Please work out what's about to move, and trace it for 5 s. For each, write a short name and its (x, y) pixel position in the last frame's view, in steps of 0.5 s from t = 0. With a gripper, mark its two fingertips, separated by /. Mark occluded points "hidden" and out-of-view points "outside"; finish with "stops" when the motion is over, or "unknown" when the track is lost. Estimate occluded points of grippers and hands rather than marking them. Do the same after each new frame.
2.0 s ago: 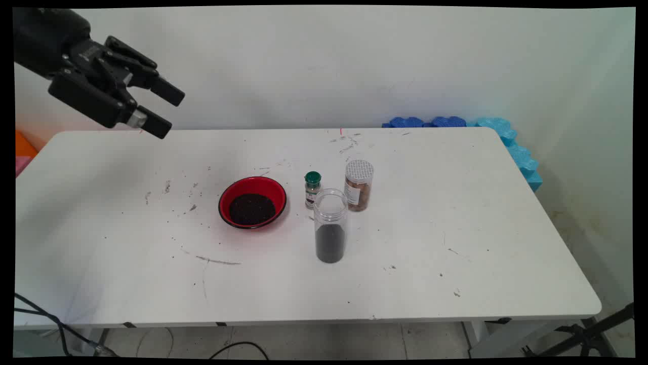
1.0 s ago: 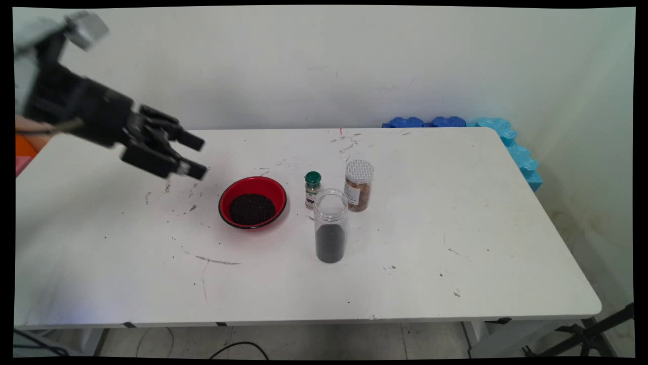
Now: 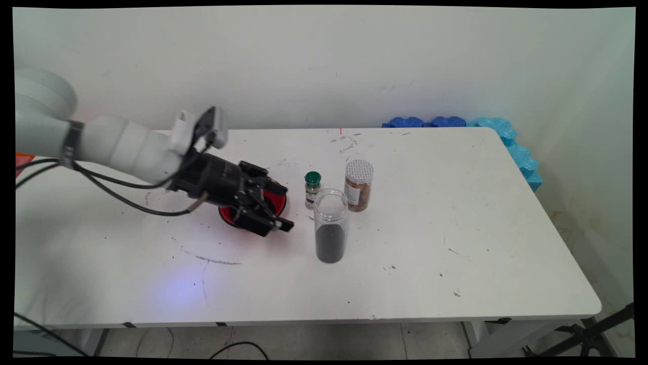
tall clear jar of black grains: (330, 226) (330, 226) (330, 226) (330, 226) (330, 226) (327, 222) (310, 208) (281, 189) (243, 171) (216, 151) (201, 144)
black two-finger gripper: (293, 227)/(287, 192) (311, 233)/(306, 198) (322, 236)/(317, 200) (332, 238)/(328, 203) (337, 234)/(334, 206) (335, 227)/(332, 202) (316, 212)/(312, 187) (286, 192)/(284, 168) (245, 171)/(249, 148) (218, 151)/(224, 129) (204, 144)/(211, 122)

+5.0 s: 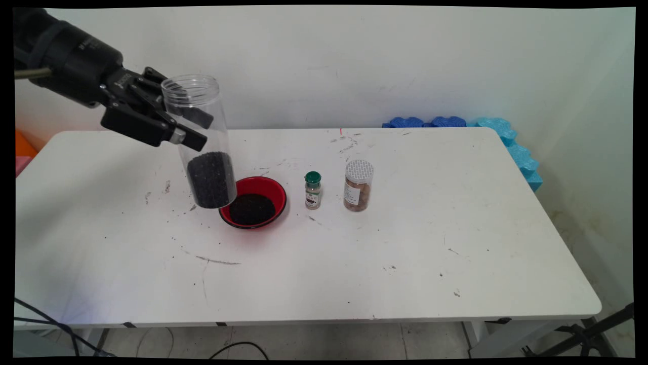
tall clear jar of black grains: (201, 144) (197, 141) (196, 152) (202, 169) (213, 181) (225, 193) (233, 202) (239, 202) (246, 199) (254, 196) (261, 193)
black two-finger gripper: (204, 144)/(211, 122) (199, 141)/(206, 120) (199, 150)/(204, 131) (208, 159)/(208, 149) (222, 166)/(216, 167) (236, 176)/(222, 182) (244, 181)/(225, 192) (248, 178)/(226, 197) (252, 175)/(229, 199) (257, 172)/(233, 199) (261, 169)/(238, 199)

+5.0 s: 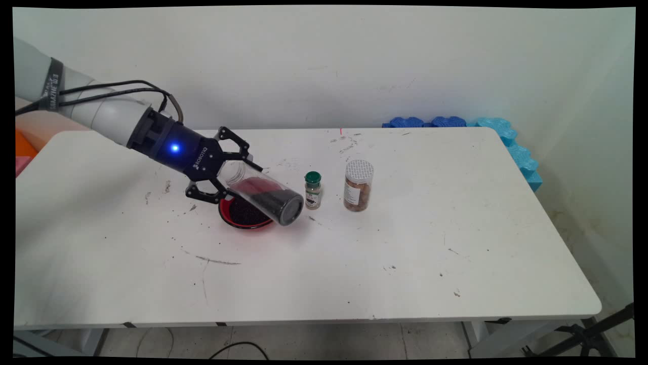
tall clear jar of black grains: (261, 193) (266, 188) (272, 183) (275, 180) (278, 174) (280, 167) (280, 163) (281, 161) (286, 160) (292, 160) (293, 162)
black two-finger gripper: (261, 169)/(238, 199) (264, 166)/(241, 196) (266, 164)/(245, 194) (267, 163)/(248, 194) (269, 161)/(254, 189) (269, 156)/(262, 184) (269, 153)/(267, 180) (269, 152)/(269, 178) (274, 153)/(274, 178) (280, 153)/(281, 179) (281, 154)/(281, 180)

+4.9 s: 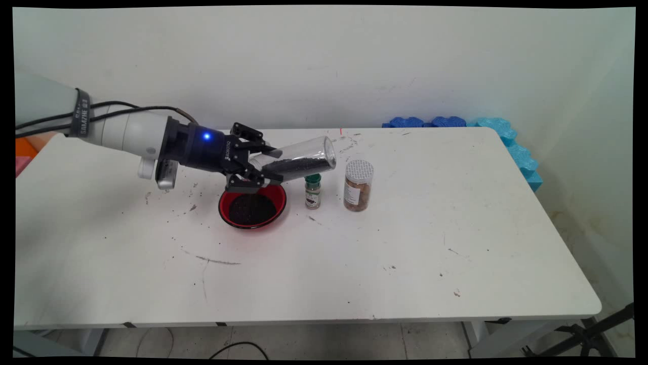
tall clear jar of black grains: (294, 161) (291, 165) (288, 167) (285, 168) (291, 162) (300, 155) (309, 154) (319, 165) (328, 175) (335, 183) (338, 193)
black two-finger gripper: (281, 154)/(282, 179) (281, 154)/(278, 182) (281, 150)/(268, 179) (283, 145)/(262, 172) (291, 136)/(269, 158) (305, 134)/(283, 147) (318, 141)/(304, 144) (328, 159)/(320, 148) (337, 175)/(329, 157) (345, 187)/(337, 165) (349, 197)/(341, 174)

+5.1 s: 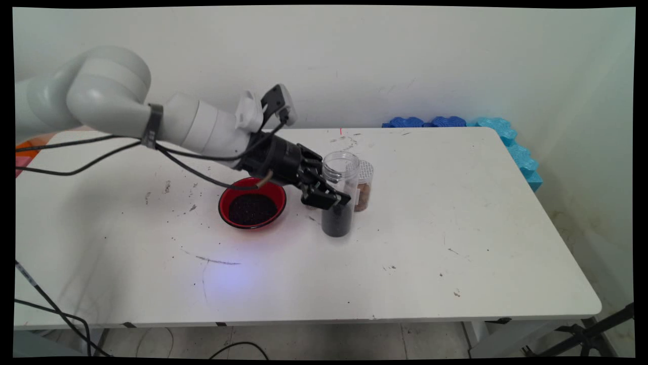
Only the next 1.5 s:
tall clear jar of black grains: (338, 196) (340, 208) (340, 212) (340, 216)
black two-finger gripper: (349, 200)/(341, 176) (351, 212)/(343, 189) (352, 217)/(343, 193) (352, 222)/(342, 196)

